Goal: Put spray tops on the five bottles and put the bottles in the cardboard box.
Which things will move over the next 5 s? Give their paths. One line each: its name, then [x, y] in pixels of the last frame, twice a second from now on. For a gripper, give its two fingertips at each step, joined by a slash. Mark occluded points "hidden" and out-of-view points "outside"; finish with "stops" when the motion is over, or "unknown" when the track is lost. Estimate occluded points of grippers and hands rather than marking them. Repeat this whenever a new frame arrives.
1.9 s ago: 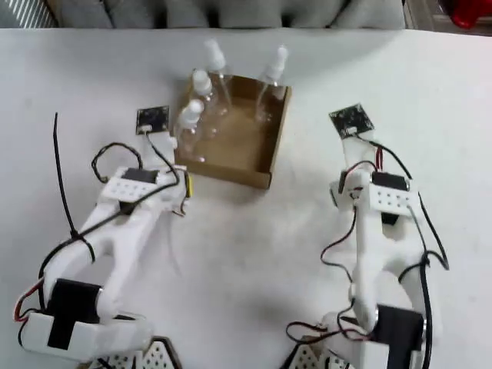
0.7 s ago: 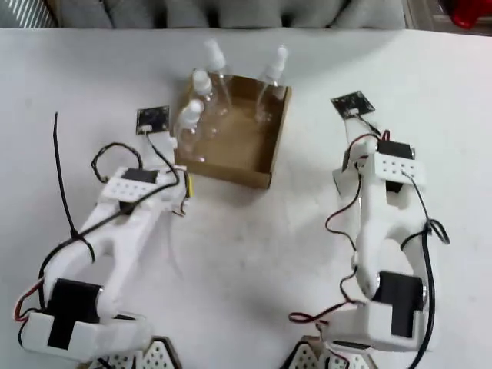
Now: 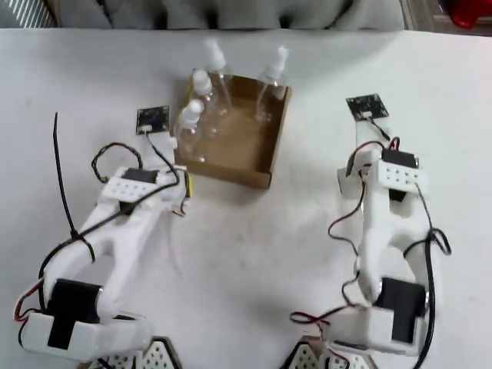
clear plastic bottle: [367, 211] [369, 209] [374, 196] [377, 183] [371, 169] [314, 164] [312, 169] [301, 164] [301, 154] [312, 145] [308, 143]
right gripper: [347, 198]/[387, 194] [351, 201]/[386, 198] [355, 187]/[392, 185] [358, 173]/[396, 172] [351, 160]/[390, 157] [294, 159]/[330, 148] [292, 161]/[327, 150] [280, 155]/[316, 144] [280, 144]/[317, 134] [290, 134]/[331, 125] [287, 132]/[329, 124]

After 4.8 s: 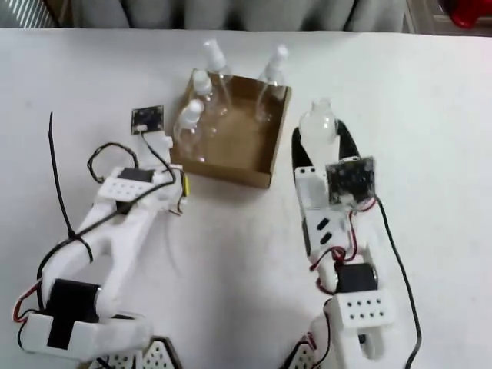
clear plastic bottle: [319, 139] [292, 149] [268, 158] [253, 167] [243, 174] [240, 178] [237, 181] stops
white spray top with tube: [168, 218] [159, 212] [146, 194] [112, 129] [107, 83] [143, 63] [180, 43] [200, 40] [214, 50] [228, 60] [224, 66]
left gripper: [161, 186]/[179, 188] [154, 181]/[171, 182] [140, 166]/[158, 166] [101, 111]/[122, 105] [93, 68]/[117, 61] [131, 43]/[157, 39] [168, 17]/[198, 17] [189, 18]/[218, 22] [203, 35]/[232, 40] [218, 45]/[248, 52] [214, 50]/[242, 57]
right gripper: [297, 128]/[339, 120] [272, 138]/[314, 130] [249, 149]/[291, 140] [233, 161]/[276, 152] [223, 170]/[265, 161] [219, 175]/[260, 163] [216, 180]/[255, 165] [215, 182]/[253, 166] stops

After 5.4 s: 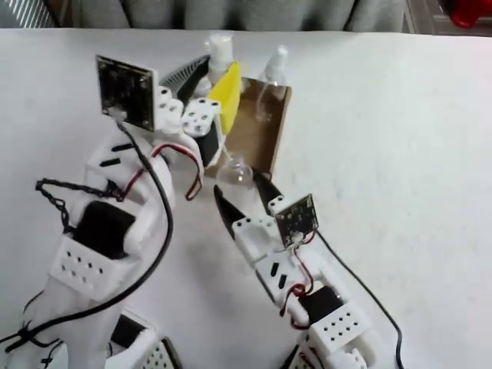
white spray top with tube: [221, 72] [219, 98] [218, 121] [222, 132] [223, 139] [228, 141] [231, 145] [231, 151] [231, 155] [233, 152] [233, 150]
left gripper: [210, 55]/[238, 62] [207, 84]/[233, 90] [206, 110]/[231, 115] [211, 121]/[235, 126] [213, 129]/[237, 134] [218, 132]/[242, 137] [221, 136]/[245, 141] [221, 143]/[245, 148] [221, 150]/[249, 156] [219, 152]/[264, 165] [208, 151]/[259, 167]

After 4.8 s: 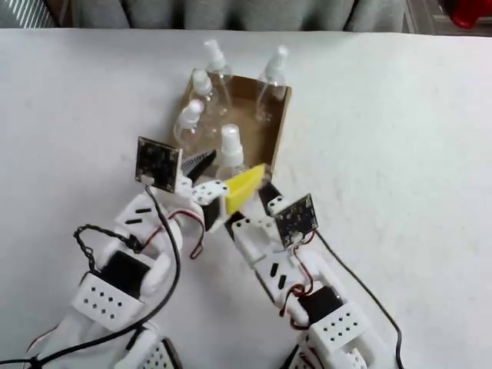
clear plastic bottle: [236, 185] [237, 184] [247, 174] [258, 165] [267, 151] [269, 117] [266, 105] [269, 103] [266, 103] [246, 116] [226, 138]
white spray top with tube: [232, 151] [234, 150] [246, 140] [258, 130] [269, 115] [274, 81] [270, 70] [273, 69] [271, 69] [252, 77] [234, 98]
left gripper: [216, 150]/[265, 165] [197, 152]/[249, 171] [178, 166]/[216, 178] [159, 180]/[182, 185] [144, 192]/[155, 192] [143, 201]/[153, 201] [143, 203]/[152, 204] [143, 204]/[152, 204] [154, 195]/[164, 196] [190, 185]/[199, 187] [218, 191]/[226, 194]
right gripper: [215, 184]/[253, 169] [216, 184]/[254, 168] [226, 172]/[265, 158] [236, 160]/[277, 147] [245, 143]/[287, 132] [249, 106]/[290, 97] [246, 93]/[286, 86] [250, 91]/[288, 85] [247, 92]/[286, 85] [228, 105]/[270, 97] [208, 129]/[251, 118]

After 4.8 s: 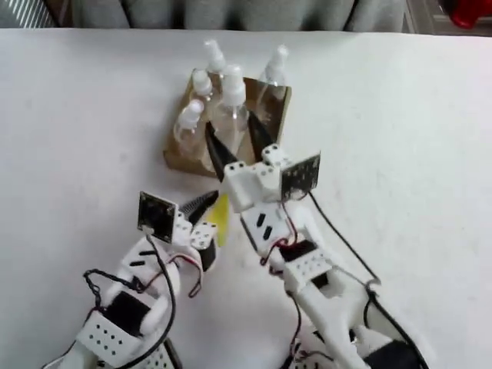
clear plastic bottle: [226, 132] [227, 148] [228, 163] [220, 166] [206, 157] [200, 153] [196, 150] [207, 165] [212, 166] [233, 157] [237, 142]
white spray top with tube: [233, 92] [236, 107] [239, 122] [230, 122] [211, 109] [204, 104] [199, 101] [217, 124] [234, 144] [256, 133] [255, 117]
left gripper: [218, 191]/[227, 194] [217, 192]/[226, 195] [217, 192]/[225, 195] [216, 193]/[224, 196] [217, 194]/[225, 197] [217, 194]/[225, 197] [217, 194]/[225, 197] [218, 194]/[227, 198] [218, 194]/[226, 198] [220, 195]/[228, 198] [186, 200]/[194, 203]
right gripper: [208, 121]/[251, 111] [209, 140]/[252, 127] [209, 158]/[252, 142] [200, 160]/[244, 144] [187, 148]/[229, 132] [182, 144]/[223, 129] [178, 141]/[218, 128] [190, 157]/[230, 145] [197, 164]/[241, 155] [218, 152]/[261, 145] [222, 135]/[263, 129]

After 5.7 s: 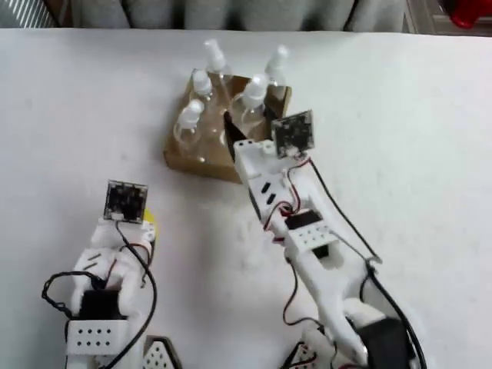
clear plastic bottle: [244, 121] [244, 128] [256, 125] [257, 130] [257, 130] [261, 131] stops
white spray top with tube: [254, 95] [244, 104] [256, 100] [255, 106] [255, 106] [261, 105] stops
right gripper: [227, 111]/[266, 105] [226, 121]/[261, 110] [239, 118]/[274, 108] [240, 125]/[274, 113] [240, 125]/[274, 113] [244, 123]/[279, 114] [245, 127]/[284, 114] [245, 126]/[291, 113] [243, 125]/[290, 113] [259, 133]/[301, 123] [287, 149]/[321, 139]

